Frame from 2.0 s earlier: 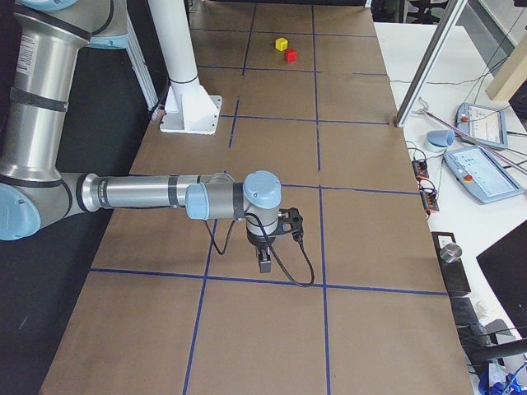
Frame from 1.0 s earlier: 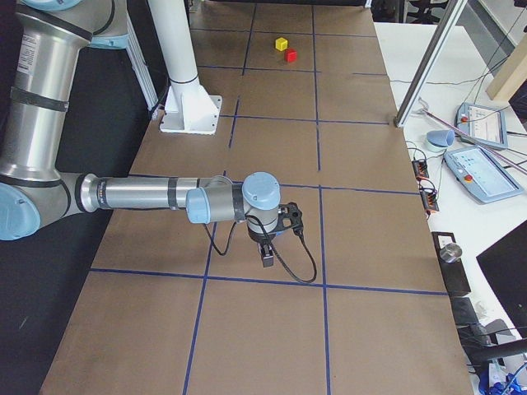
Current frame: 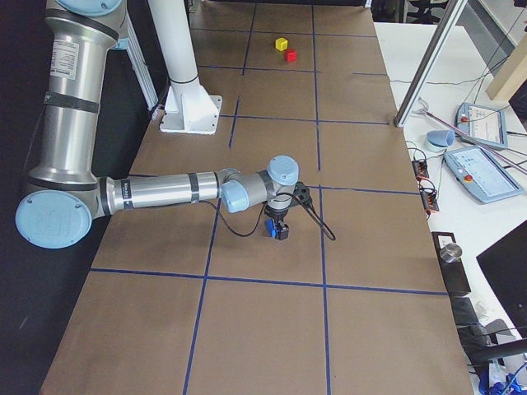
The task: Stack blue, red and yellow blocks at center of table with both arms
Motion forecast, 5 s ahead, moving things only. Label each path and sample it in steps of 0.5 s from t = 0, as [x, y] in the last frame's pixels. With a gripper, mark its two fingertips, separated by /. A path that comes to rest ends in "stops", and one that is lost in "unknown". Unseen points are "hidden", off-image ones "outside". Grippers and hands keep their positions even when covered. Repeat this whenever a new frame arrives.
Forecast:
blue block: [275, 228] [275, 228] [275, 228] [277, 225] [282, 214] [284, 169] [287, 123] [289, 114] stops
robot's right gripper: [267, 215]/[278, 236] [273, 216]/[284, 236] [274, 211]/[284, 231] [273, 217]/[281, 231] [279, 208]/[285, 219] [289, 160]/[292, 171] [288, 115]/[289, 124] [291, 103]/[290, 111] [289, 109]/[289, 117] stops

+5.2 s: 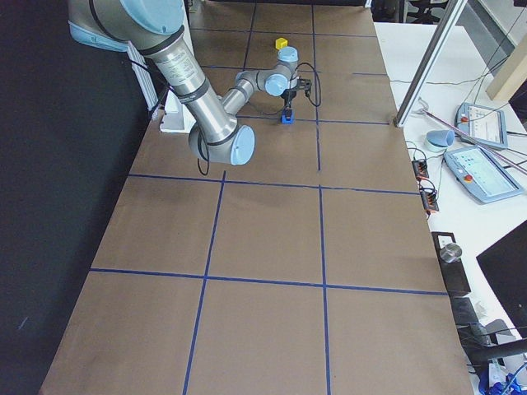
robot's left gripper: outside outside [284, 12]/[276, 17] [287, 23]/[278, 29] [292, 40]/[282, 45] [296, 47]/[284, 51] [295, 50]/[282, 53] [291, 53]/[283, 55] [293, 52]/[287, 55] [291, 70]/[287, 74] [283, 86]/[281, 91]
robot's right gripper: [288, 108]/[288, 119] [290, 102]/[291, 115] [295, 100]/[295, 115] [293, 108]/[294, 125] [292, 111]/[293, 128] [292, 111]/[292, 128] [291, 111]/[292, 128] [291, 111]/[292, 128] [291, 114]/[291, 131] [295, 135]/[296, 154] [296, 150]/[298, 170]

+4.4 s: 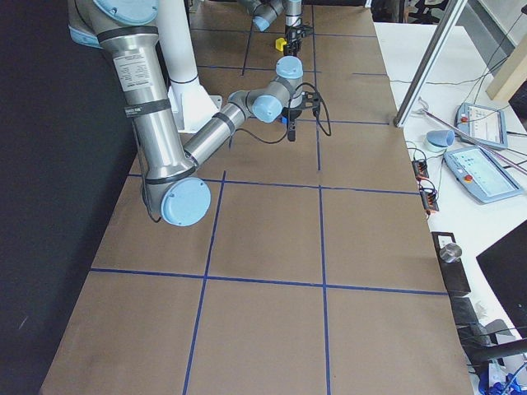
robot's left gripper: [293, 64]/[288, 67] [286, 82]/[283, 87] [280, 96]/[279, 102] [284, 100]/[284, 107] [286, 101]/[286, 109] [287, 104]/[287, 111] [288, 103]/[288, 111] [289, 103]/[289, 111] [289, 103]/[289, 110] [288, 103]/[288, 110] [287, 98]/[287, 110]
robot's right gripper: [294, 127]/[294, 145] [296, 149]/[298, 169] stops

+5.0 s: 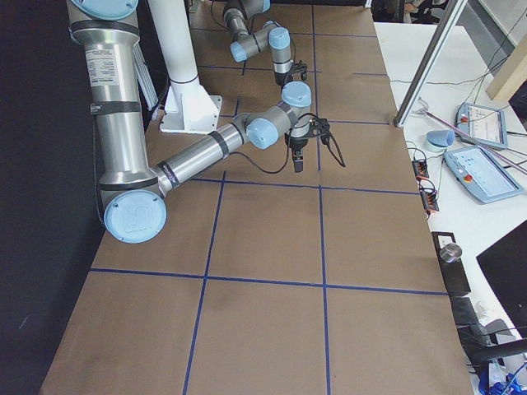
yellow block: hidden hidden hidden [281, 44] [281, 44] [281, 44] [281, 44] [281, 44] [281, 44] [285, 50] [289, 55]
robot's left gripper: [287, 98]/[287, 110] [283, 80]/[280, 90] [283, 54]/[276, 64] [289, 35]/[280, 44] [290, 35]/[282, 42] [289, 36]/[282, 42] [288, 37]/[281, 43] [287, 38]/[280, 45] [284, 39]/[277, 45] [282, 42]/[277, 45] [292, 45]/[288, 48]

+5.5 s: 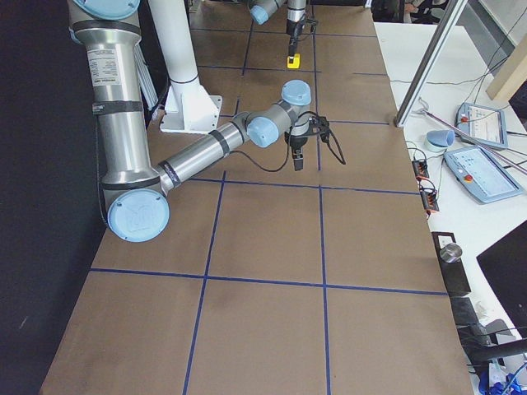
yellow block: [293, 61] [291, 77] hidden hidden hidden hidden hidden hidden [291, 100] stops
robot's left gripper: [291, 60]/[290, 64] [286, 79]/[288, 85] [288, 91]/[290, 98] [286, 94]/[288, 101] [287, 95]/[288, 102] [288, 95]/[289, 102] [288, 93]/[289, 102] [288, 85]/[290, 96] [287, 57]/[286, 65] [293, 28]/[288, 36] outside/[287, 4]
robot's right gripper: [295, 149]/[298, 169] [296, 152]/[300, 172] [297, 153]/[300, 173] [297, 153]/[300, 173] [297, 153]/[300, 173] [297, 153]/[300, 173] [297, 153]/[300, 173] [297, 153]/[300, 173] [303, 158]/[307, 178] [307, 181]/[314, 205] [294, 213]/[303, 240]

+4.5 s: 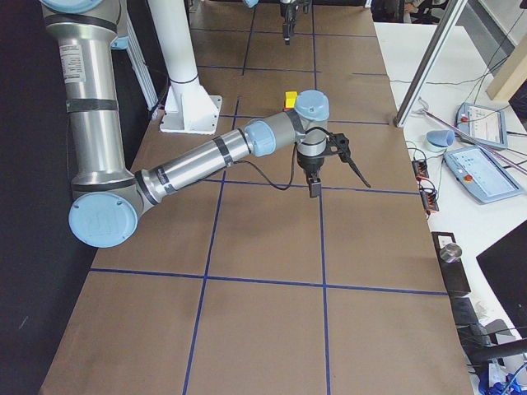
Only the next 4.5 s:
robot's left gripper: [293, 26]/[288, 34] outside/[287, 2] outside outside outside outside stops
robot's right gripper: [307, 183]/[314, 206] [293, 215]/[303, 242] [283, 231]/[291, 259] [270, 243]/[278, 271] [262, 248]/[271, 276] [262, 243]/[271, 270] [260, 241]/[269, 268] [257, 243]/[266, 271] [255, 248]/[263, 276] [255, 246]/[261, 274]

